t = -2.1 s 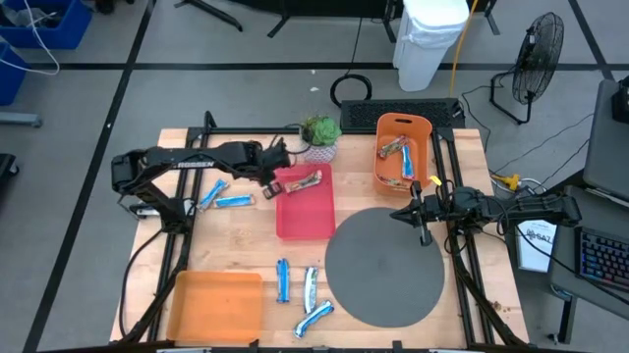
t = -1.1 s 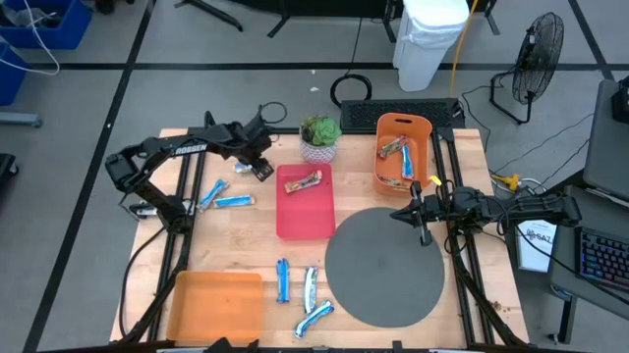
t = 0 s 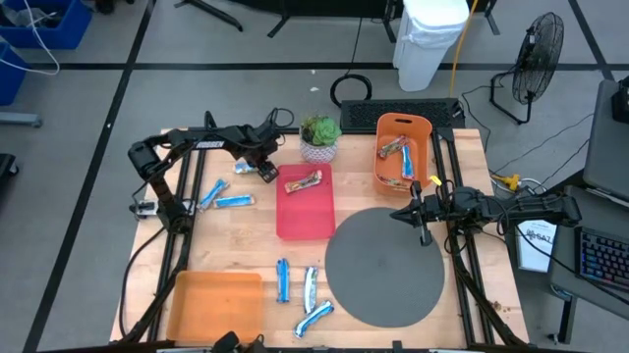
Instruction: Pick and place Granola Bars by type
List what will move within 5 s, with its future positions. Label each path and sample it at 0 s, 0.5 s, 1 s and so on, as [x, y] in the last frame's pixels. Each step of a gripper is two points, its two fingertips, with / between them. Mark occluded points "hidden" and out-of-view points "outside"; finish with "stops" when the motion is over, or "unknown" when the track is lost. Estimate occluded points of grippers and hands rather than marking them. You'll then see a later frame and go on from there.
blue and brown granola bar: [252, 167] [252, 166] hidden hidden [267, 165] [282, 173] [295, 171] [296, 182] [297, 190] [300, 194] [303, 197]
robot's left gripper: [261, 161]/[268, 170] [263, 166]/[264, 167] [265, 160]/[265, 161] [269, 162]/[269, 162] [276, 170]/[276, 170] [291, 188]/[291, 188] [306, 178]/[306, 178] [299, 184]/[300, 184] [298, 188]/[298, 188] [304, 198]/[304, 198] [303, 197]/[305, 200]

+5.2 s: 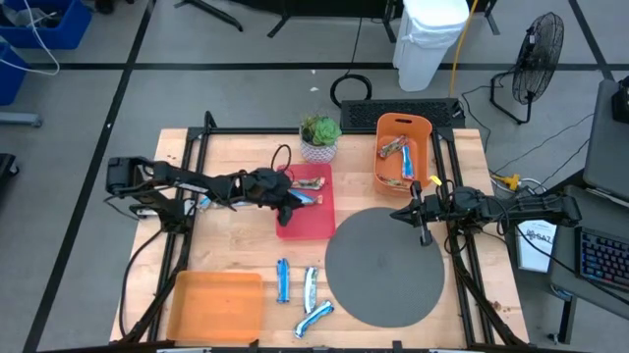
robot's left gripper: [303, 201]/[304, 204] [277, 189]/[278, 193] [269, 184]/[269, 189] [257, 183]/[258, 185] [244, 174]/[244, 175] [236, 185]/[236, 185] [217, 186]/[217, 186] [215, 191]/[216, 192] stops

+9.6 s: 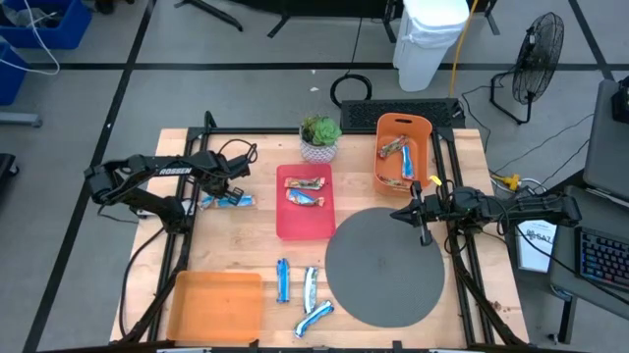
blue granola bar: [214, 196] [214, 196] [215, 196] [222, 193] [237, 185] [255, 179] [271, 181] [287, 185] [305, 192] [305, 212] [308, 222]
robot's left gripper: [215, 192]/[215, 193] [215, 192]/[216, 193] [215, 193]/[216, 193] [223, 190]/[224, 190] [240, 181]/[240, 181] [260, 175]/[260, 175] [281, 182]/[281, 182] [286, 182]/[286, 182] [302, 187]/[302, 187] [306, 215]/[306, 215] [310, 215]/[310, 217]

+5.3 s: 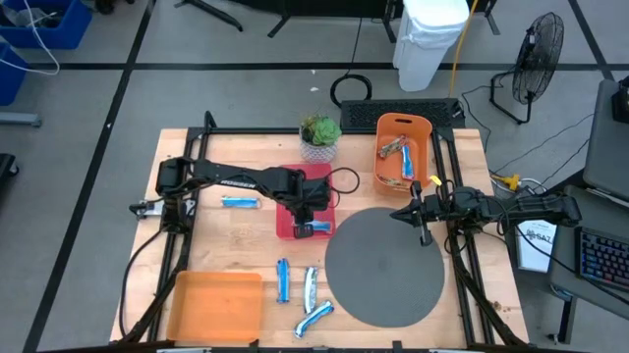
robot's left gripper: [311, 214]/[311, 218] [277, 200]/[277, 205] [262, 197]/[263, 201] [257, 199]/[258, 204] [261, 191]/[262, 201] [259, 189]/[260, 199] [255, 193]/[256, 202] [252, 198]/[253, 208] [253, 199]/[253, 208] [253, 198]/[254, 207] [256, 202]/[256, 202]

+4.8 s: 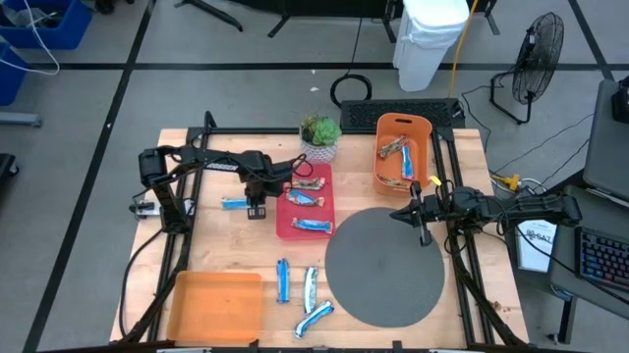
blue granola bar: [241, 203] [244, 202] [248, 195] [258, 191] [270, 188] [273, 189] [274, 196] [287, 200] [293, 207] [296, 214] [299, 220]
robot's left gripper: [254, 202]/[254, 203] [259, 201]/[259, 201] [261, 196]/[261, 196] [274, 187]/[274, 187] [279, 186]/[279, 186] [273, 188]/[273, 188] [273, 189]/[273, 189] [286, 198]/[286, 199] [314, 208]/[314, 208] [310, 216]/[310, 217] [306, 217]/[307, 218]

